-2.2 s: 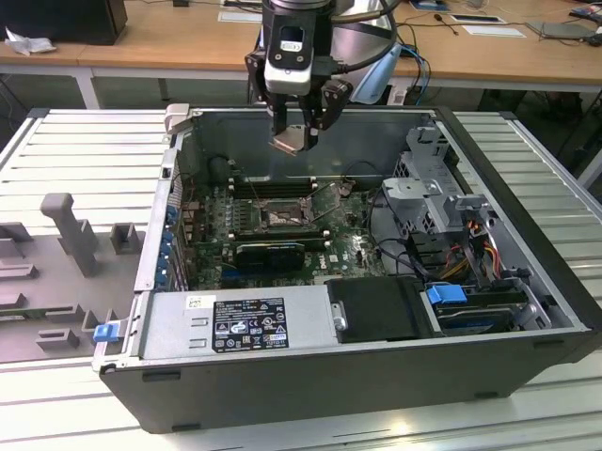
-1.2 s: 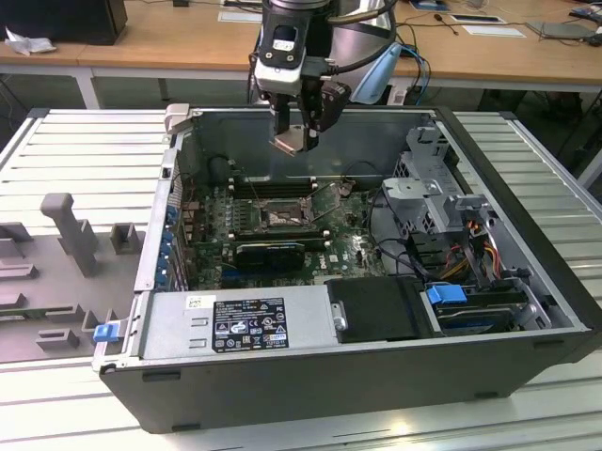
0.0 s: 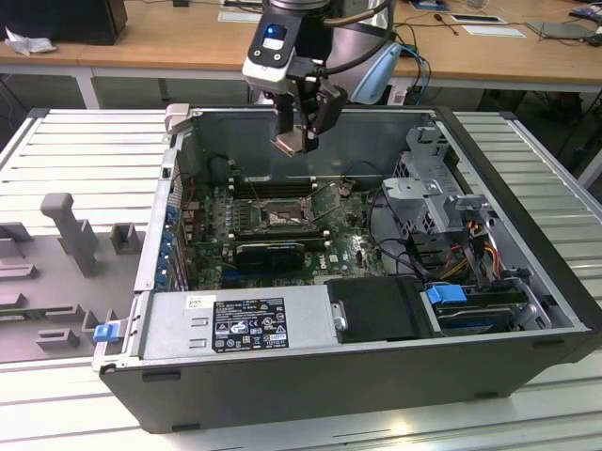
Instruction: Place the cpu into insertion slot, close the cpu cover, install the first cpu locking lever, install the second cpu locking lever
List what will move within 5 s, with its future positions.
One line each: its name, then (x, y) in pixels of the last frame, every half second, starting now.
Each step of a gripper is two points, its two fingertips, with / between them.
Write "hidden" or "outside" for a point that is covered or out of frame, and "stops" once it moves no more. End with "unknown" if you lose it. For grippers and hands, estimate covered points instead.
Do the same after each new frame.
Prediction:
gripper: (308, 151)/(288, 135) (308, 153)/(290, 136) (307, 156)/(290, 139) (307, 157)/(290, 140) (307, 158)/(290, 141) (307, 158)/(290, 141) (307, 158)/(291, 141) (307, 159)/(291, 141) (306, 159)/(292, 141) stops

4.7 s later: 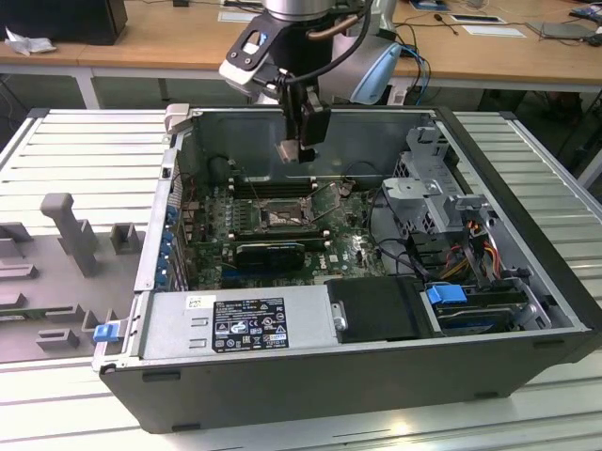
silver CPU chip: (293, 149) (293, 153) (293, 156) (293, 158) (293, 160) (293, 161) (293, 163) (293, 165) (293, 169) (293, 175) (293, 178)
gripper: (305, 162)/(295, 143) (304, 165)/(295, 146) (304, 168)/(295, 149) (304, 170)/(295, 151) (304, 172)/(294, 153) (304, 174)/(294, 155) (303, 175)/(294, 156) (303, 176)/(294, 157) (302, 181)/(294, 162) (300, 187)/(296, 168) (300, 190)/(296, 170)

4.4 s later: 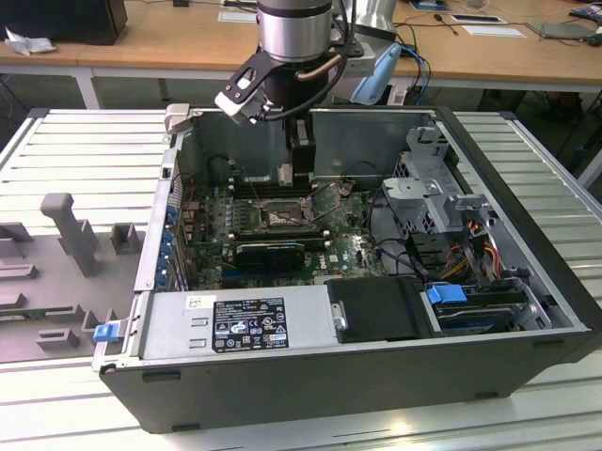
silver CPU chip: (293, 175) (293, 177) (292, 179) (292, 181) (292, 183) (292, 185) (292, 187) (291, 191) (291, 195) (290, 199) (290, 201)
gripper: (300, 187)/(296, 167) (300, 189)/(296, 170) (299, 192)/(297, 172) (299, 193)/(297, 174) (299, 195)/(297, 175) (298, 196)/(297, 177) (298, 199)/(297, 179) (298, 202)/(296, 182) (297, 207)/(296, 187) (296, 211)/(293, 191) (296, 214)/(293, 194)

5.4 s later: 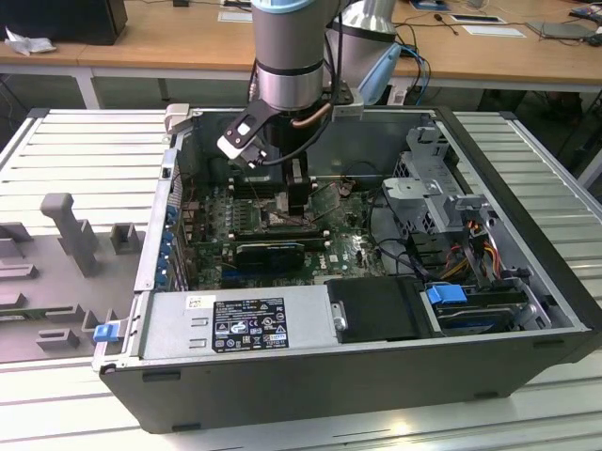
silver CPU chip: (290, 202) (290, 202) (287, 203) (285, 206) (283, 209) stops
gripper: (296, 215)/(293, 195) (296, 215)/(293, 196) (293, 214)/(290, 195) (289, 217)/(287, 198) (287, 220)/(285, 202) (287, 223)/(285, 204) (286, 224)/(285, 206) (286, 225)/(284, 207) (286, 226)/(284, 205) (286, 223)/(285, 201) (286, 214)/(285, 205)

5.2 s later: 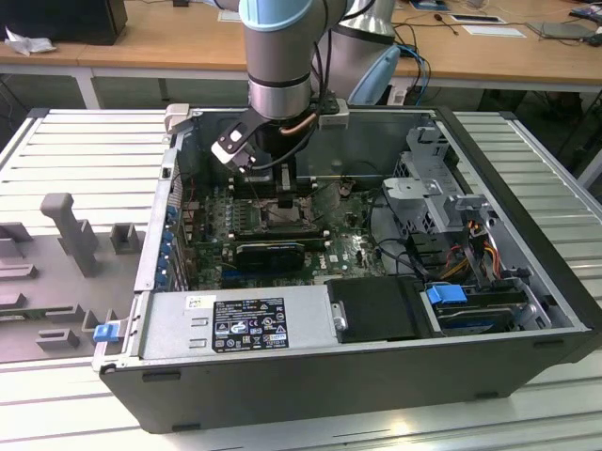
gripper: (286, 210)/(286, 207) (286, 204)/(286, 204) (288, 202)/(288, 202) (289, 195)/(289, 195) (291, 194)/(291, 194) (293, 194)/(293, 194) (294, 187)/(294, 186) (304, 185)/(304, 185) (318, 186)/(318, 185) (322, 187)/(322, 187) (331, 189)/(331, 189)

